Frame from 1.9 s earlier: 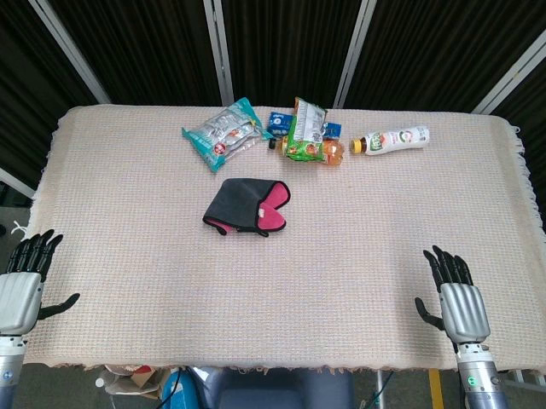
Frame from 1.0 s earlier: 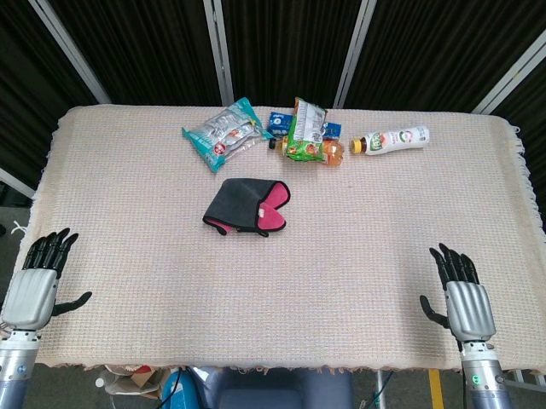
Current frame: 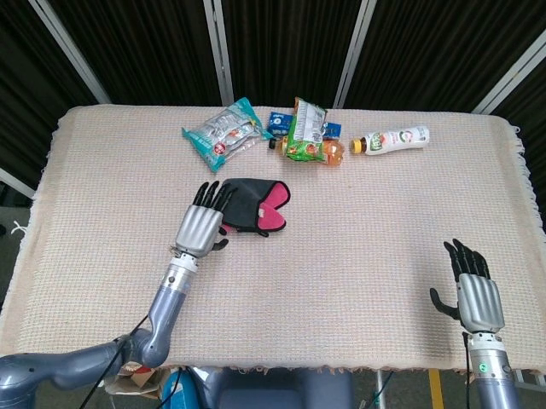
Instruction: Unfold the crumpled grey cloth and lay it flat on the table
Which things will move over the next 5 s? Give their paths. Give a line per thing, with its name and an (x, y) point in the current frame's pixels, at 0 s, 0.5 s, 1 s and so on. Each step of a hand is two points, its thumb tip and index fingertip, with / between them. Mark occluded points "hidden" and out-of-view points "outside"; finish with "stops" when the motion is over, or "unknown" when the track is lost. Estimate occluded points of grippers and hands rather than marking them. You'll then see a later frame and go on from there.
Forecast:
grey and pink cloth: (247, 206) (247, 206) (247, 206) (248, 205) (248, 204) (248, 204) (250, 204) (254, 207) (305, 202) (326, 197) (328, 194)
left robot hand: (227, 241)/(237, 187) (253, 238)/(265, 189) (259, 232)/(276, 187) (248, 224)/(260, 181) (242, 216)/(246, 189) (242, 213)/(242, 200) (244, 210)/(243, 199) (272, 187)/(262, 179) (327, 169)/(325, 161) (347, 162)/(349, 154) (344, 161)/(346, 154)
right robot hand: (432, 289)/(444, 243) (436, 285)/(451, 238) (437, 285)/(452, 239) (436, 286)/(451, 239) (434, 287)/(449, 240) (433, 287)/(447, 239) (431, 288)/(444, 241) (427, 285)/(440, 239) (425, 267)/(441, 222) (417, 258)/(431, 216) (392, 251)/(403, 212)

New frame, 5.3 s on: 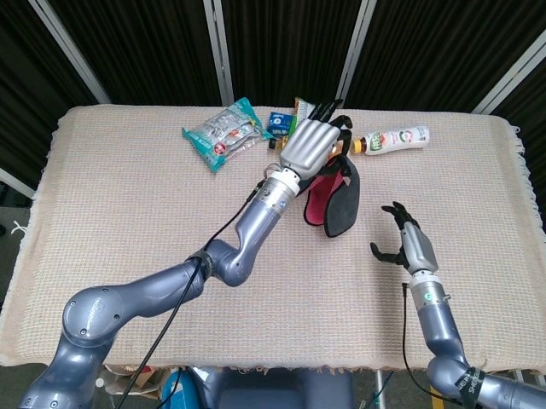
grey and pink cloth: (330, 193) (331, 175) (335, 163) (339, 170) (340, 173) (343, 176) (344, 179) (343, 180) (339, 179) stops
left robot hand: (342, 159)/(345, 153) (349, 137)/(352, 129) (360, 129)/(360, 120) (363, 138)/(363, 130) (365, 146)/(364, 137) (367, 152)/(367, 143) (369, 157)/(369, 148) (367, 156)/(366, 147) (355, 152)/(356, 145) (340, 152)/(341, 145) (327, 153)/(329, 146)
right robot hand: (372, 244)/(382, 207) (357, 234)/(368, 199) (355, 232)/(366, 195) (346, 235)/(357, 199) (333, 236)/(345, 201) (326, 227)/(341, 194) (328, 219)/(346, 188) (336, 212)/(353, 186) (348, 204)/(364, 184) (364, 198)/(380, 178) (378, 193)/(390, 175)

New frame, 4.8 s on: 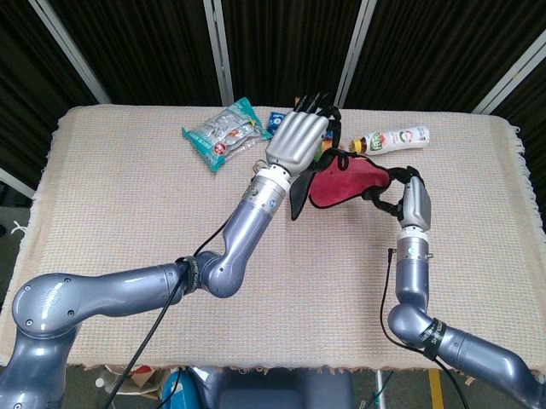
grey and pink cloth: (337, 179) (336, 179) (331, 178) (326, 175) (320, 178) (317, 192) (305, 213) (301, 228) (301, 236) (299, 244) (299, 250)
left robot hand: (334, 153)/(335, 146) (317, 154)/(319, 147) (301, 152)/(305, 143) (290, 152)/(293, 142) (276, 159)/(280, 149) (262, 186)/(266, 173) (241, 228)/(247, 213) (238, 251)/(243, 236) (238, 263)/(244, 245) (236, 274)/(241, 256) (235, 285)/(240, 268)
right robot hand: (373, 195)/(386, 176) (386, 189)/(396, 174) (394, 177)/(401, 163) (381, 172)/(388, 158) (374, 184)/(381, 168) (367, 212)/(373, 196) (355, 245)/(361, 228) (350, 262)/(354, 246) (346, 279)/(352, 260) (344, 290)/(347, 273) (342, 300)/(346, 284)

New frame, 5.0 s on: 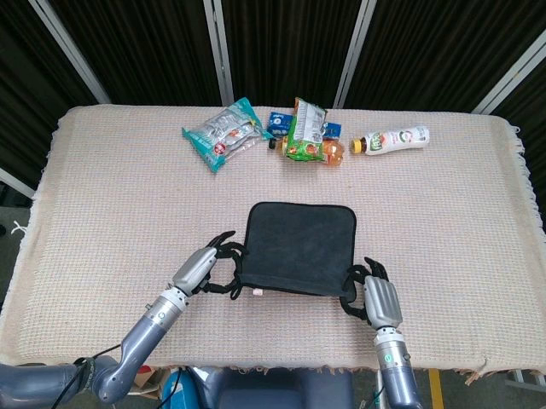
grey and pink cloth: (299, 250) (296, 256) (294, 260) (294, 264) stops
left robot hand: (235, 285)/(240, 268) (233, 292)/(237, 276) (231, 297)/(235, 282) (234, 306)/(239, 281) (226, 290)/(231, 260) (200, 273)/(206, 250) (165, 290)/(173, 258) (154, 284)/(160, 251) stops
right robot hand: (342, 300)/(346, 284) (339, 308)/(343, 294) (336, 315)/(340, 299) (339, 318)/(340, 276) (352, 306)/(354, 262) (375, 297)/(381, 255) (386, 307)/(381, 269) (363, 338)/(349, 308) (348, 346)/(330, 318) (340, 339)/(324, 312) (336, 346)/(320, 317)

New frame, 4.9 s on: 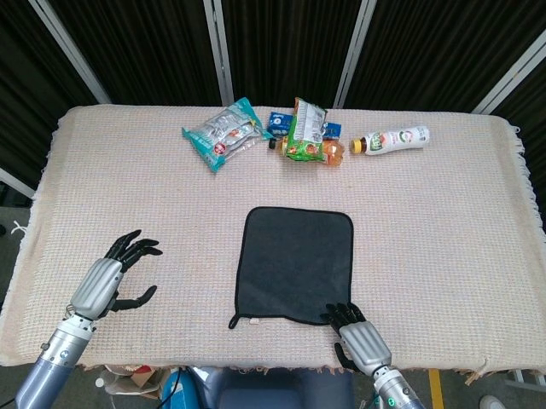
left robot hand: (156, 286)/(162, 253) (155, 286)/(161, 252) (155, 286)/(162, 252) (157, 287)/(165, 255) (164, 302)/(183, 284) (195, 316)/(217, 306) (220, 320)/(241, 309) (235, 322)/(253, 315) (225, 331)/(246, 320) (222, 332)/(243, 314) (204, 326)/(222, 278)
right robot hand: (337, 344)/(321, 316) (334, 351)/(317, 323) (335, 337)/(320, 302) (347, 321)/(334, 283) (376, 311)/(367, 273) (385, 306)/(379, 267) (388, 305)/(382, 266) (388, 305)/(383, 266) (388, 305)/(382, 266) (388, 305)/(382, 266) (392, 304)/(388, 264)

